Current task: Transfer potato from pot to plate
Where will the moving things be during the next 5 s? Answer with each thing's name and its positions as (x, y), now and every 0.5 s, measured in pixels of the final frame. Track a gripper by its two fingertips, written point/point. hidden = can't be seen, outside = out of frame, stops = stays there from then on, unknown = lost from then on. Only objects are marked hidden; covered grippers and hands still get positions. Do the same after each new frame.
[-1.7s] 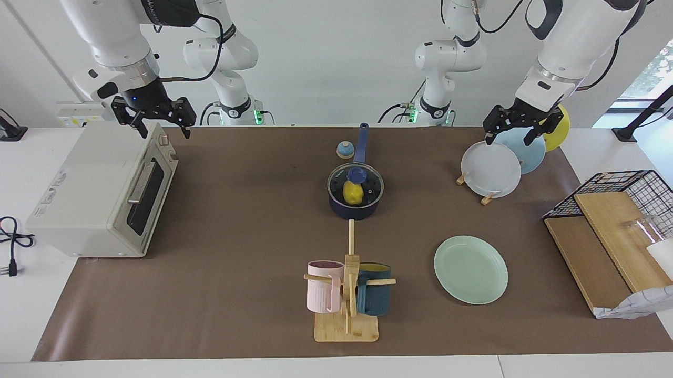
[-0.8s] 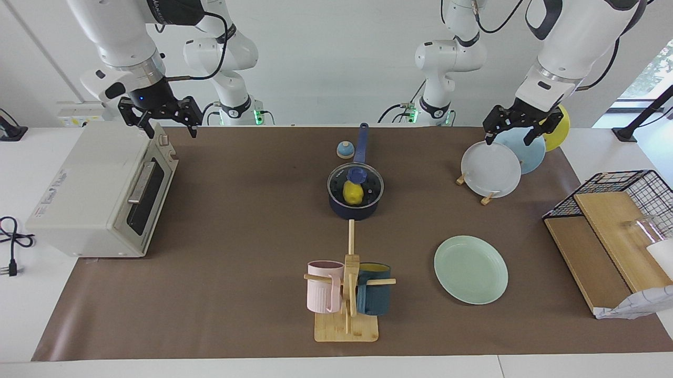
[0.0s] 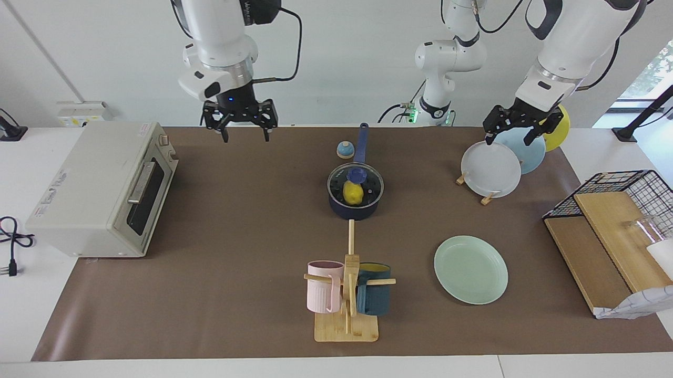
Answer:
robot's left gripper: (491, 142)/(526, 142) (491, 143)/(527, 143) (491, 143)/(527, 143) (490, 143)/(526, 143) (489, 143)/(525, 143) (487, 143)/(523, 143) (487, 143)/(523, 143) (487, 143)/(523, 143) (487, 143)/(523, 143) (486, 143)/(522, 143) (476, 144)/(512, 145)
robot's right gripper: (240, 141)/(277, 140) (314, 164)/(348, 164) (333, 161)/(366, 159) (344, 165)/(375, 163) (345, 174)/(375, 172) (341, 179)/(370, 175) (341, 180)/(369, 176) (342, 181)/(367, 177) (345, 182)/(367, 178) (348, 180)/(367, 177) (342, 177)/(363, 173)

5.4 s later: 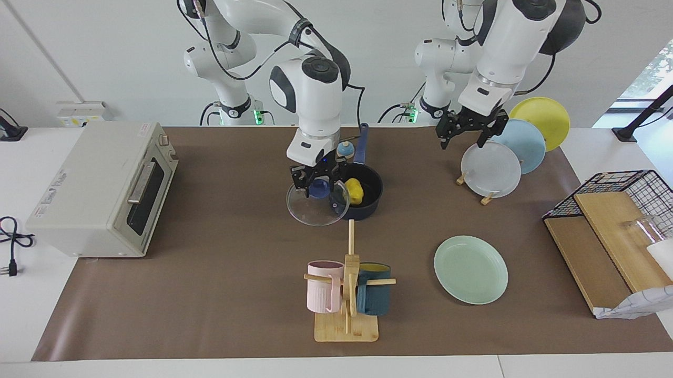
glass lid with blue knob: (318, 202) (299, 210) (278, 219) (232, 239) (221, 257) stops
yellow potato: (353, 192) (353, 192) (353, 192) (353, 192) (353, 192) (353, 192) (353, 192) (353, 192) (360, 189) (371, 184) (429, 202)
robot's left gripper: (446, 147)/(479, 145) (384, 162)/(414, 159) (348, 183)/(376, 181) (340, 186)/(367, 183) (341, 188)/(367, 185) (338, 191)/(365, 187) (339, 191)/(362, 188) (342, 192)/(359, 190) (345, 187)/(362, 185) (375, 184)/(395, 180) (461, 213)/(482, 211)
robot's right gripper: (310, 195)/(331, 190) (282, 208)/(304, 202) (246, 220)/(270, 213) (214, 241)/(238, 235) (206, 256)/(229, 251) (202, 255)/(231, 248) (179, 223)/(215, 217) (167, 181)/(205, 179) (151, 145)/(190, 145) (150, 135)/(189, 135) (144, 130)/(183, 130)

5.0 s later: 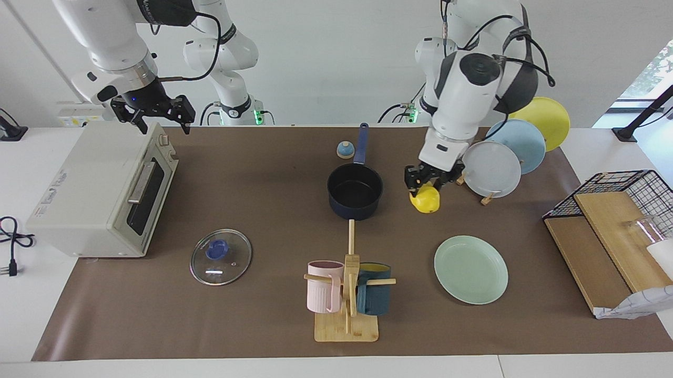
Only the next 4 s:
yellow potato: (425, 197) (487, 259) (478, 269) (476, 269) (475, 274) stops
robot's left gripper: (456, 211)/(476, 208) (477, 255)/(496, 254) (469, 264)/(488, 264) (466, 264)/(487, 264) (463, 263)/(493, 262) (468, 250)/(499, 250) (492, 188)/(527, 187) (506, 134)/(541, 131) (496, 132)/(530, 130)

